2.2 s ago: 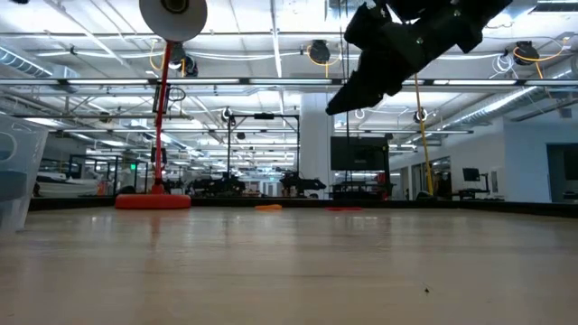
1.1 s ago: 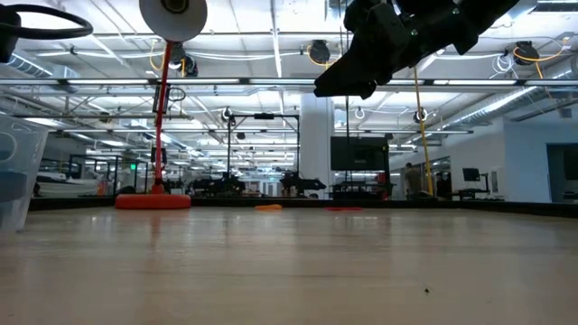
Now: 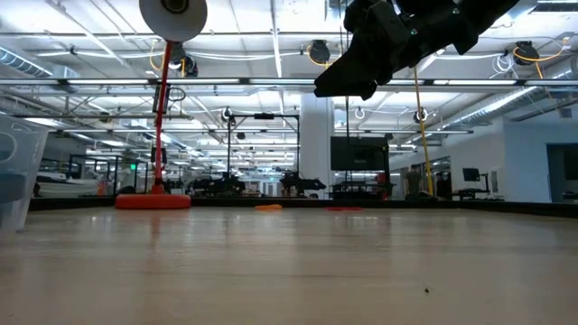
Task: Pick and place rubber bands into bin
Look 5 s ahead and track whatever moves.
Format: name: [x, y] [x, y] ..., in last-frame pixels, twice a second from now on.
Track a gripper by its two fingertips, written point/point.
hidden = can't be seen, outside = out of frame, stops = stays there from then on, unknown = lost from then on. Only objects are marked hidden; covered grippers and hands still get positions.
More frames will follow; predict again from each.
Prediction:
robot's left gripper: outside [110, 36]/[102, 14] outside outside outside outside [124, 25]/outside [127, 26]/[104, 2] [126, 29]/[103, 5] stops
robot's right gripper: [318, 84]/[317, 92] [324, 93]/[323, 101] [321, 91]/[320, 98] [321, 90]/[320, 97] [322, 91]/[321, 99] [323, 101]/[325, 107] [336, 107]/[341, 110] [353, 115]/[360, 116] [342, 159]/[347, 159] [347, 185]/[352, 185] [339, 191]/[345, 191]

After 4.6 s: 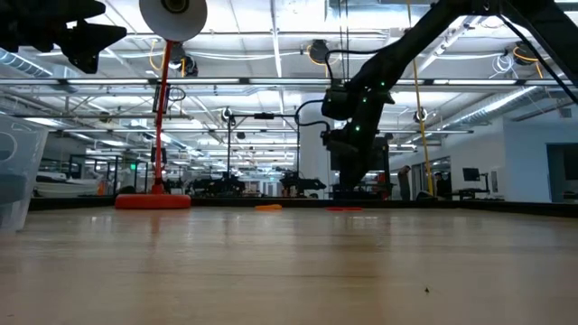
red rubber band: [344, 209] [344, 209] [344, 209] [344, 209] [345, 209] [326, 149] [308, 89] [282, 45] [230, 60] [210, 69] [210, 75]
robot's left gripper: [126, 30]/[103, 6] [126, 30]/[103, 7] [126, 31]/[103, 8] [126, 31]/[103, 8] [126, 31]/[103, 9] [126, 31]/[103, 9] [124, 31]/[100, 5] [131, 34]/[104, 8] [158, 29]/outside [180, 59]/[159, 19] [221, 45]/outside
robot's right gripper: [346, 187]/[351, 187] [338, 190]/[344, 190] [342, 204]/[348, 204] [347, 213]/[350, 212] [347, 211]/[347, 211] [329, 125]/[329, 125] [324, 38]/[324, 38] [289, 38]/[289, 38] [246, 71]/[246, 71] [225, 41]/[225, 41] [229, 45]/[229, 45]

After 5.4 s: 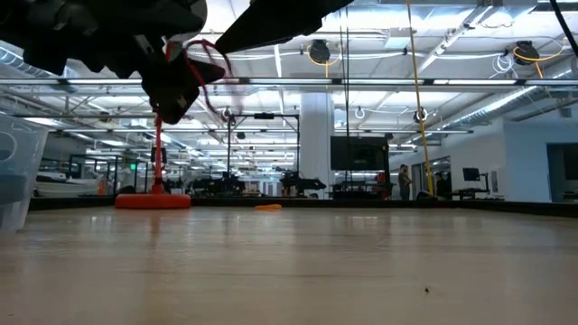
red rubber band: [210, 79] [211, 84] [212, 88] [211, 87] [160, 49] [7, 27] hidden hidden hidden hidden hidden
robot's left gripper: [219, 69]/[196, 22] [216, 63]/[207, 48] [215, 58]/[215, 58] [216, 58]/[215, 58] [175, 27]/[175, 27] outside outside outside outside outside outside
robot's right gripper: [231, 48]/[231, 48] [231, 48]/[231, 48] [239, 58]/[239, 58] [275, 59]/[268, 61] [315, 62]/[306, 66] [338, 121]/[328, 120] [312, 104]/[303, 102] stops

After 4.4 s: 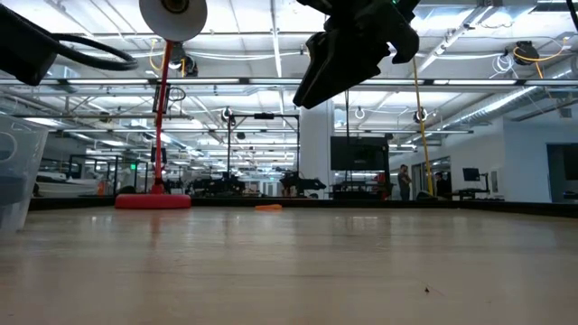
robot's left gripper: outside outside [97, 0]/outside outside outside [92, 7]/outside [111, 25]/outside [115, 29]/[83, 2] [115, 29]/[83, 3] [115, 30]/[82, 4] [115, 34]/[83, 8]
robot's right gripper: [312, 104]/[303, 102] [312, 104]/[303, 102] [316, 107]/[305, 104] [310, 104]/[301, 100] [312, 106]/[303, 103] [305, 95]/[295, 97] [297, 92]/[291, 95] [274, 74]/[277, 74] [295, 99]/[299, 100] [279, 117]/[283, 117] [278, 171]/[282, 171]

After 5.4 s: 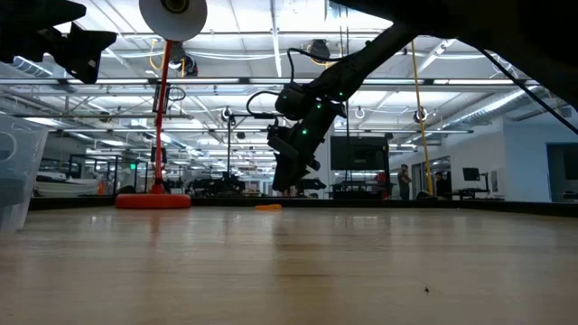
robot's left gripper: [114, 35]/[82, 8] [114, 35]/[82, 8] [115, 35]/[83, 9] [116, 24]/outside [116, 17]/outside [115, 29]/outside [114, 42]/[84, 12] [113, 44]/[84, 12] [113, 44]/[84, 12] [113, 46]/[84, 14] [113, 48]/[84, 17]
robot's right gripper: [279, 188]/[283, 189] [278, 185]/[284, 186] [278, 185]/[283, 187] [276, 185]/[283, 188] [273, 182]/[282, 187] [275, 181]/[284, 185] [279, 195]/[288, 199] [280, 194]/[289, 198] [272, 188]/[280, 192] [261, 178]/[268, 183] [253, 132]/[260, 136]

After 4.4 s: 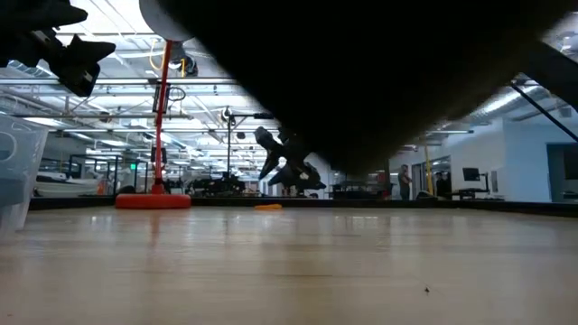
robot's left gripper: [113, 46]/[84, 14] [113, 48]/[84, 17] [113, 47]/[83, 18] [114, 46]/[83, 16] [141, 15]/outside [222, 71]/[221, 60] [232, 81]/[232, 68] [276, 122]/[281, 117] [285, 163]/[296, 164] [264, 197]/[277, 199] [273, 208]/[280, 210]
robot's right gripper: [263, 180]/[271, 185] [256, 157]/[263, 161] [255, 7]/[260, 12] outside outside outside outside outside outside outside outside

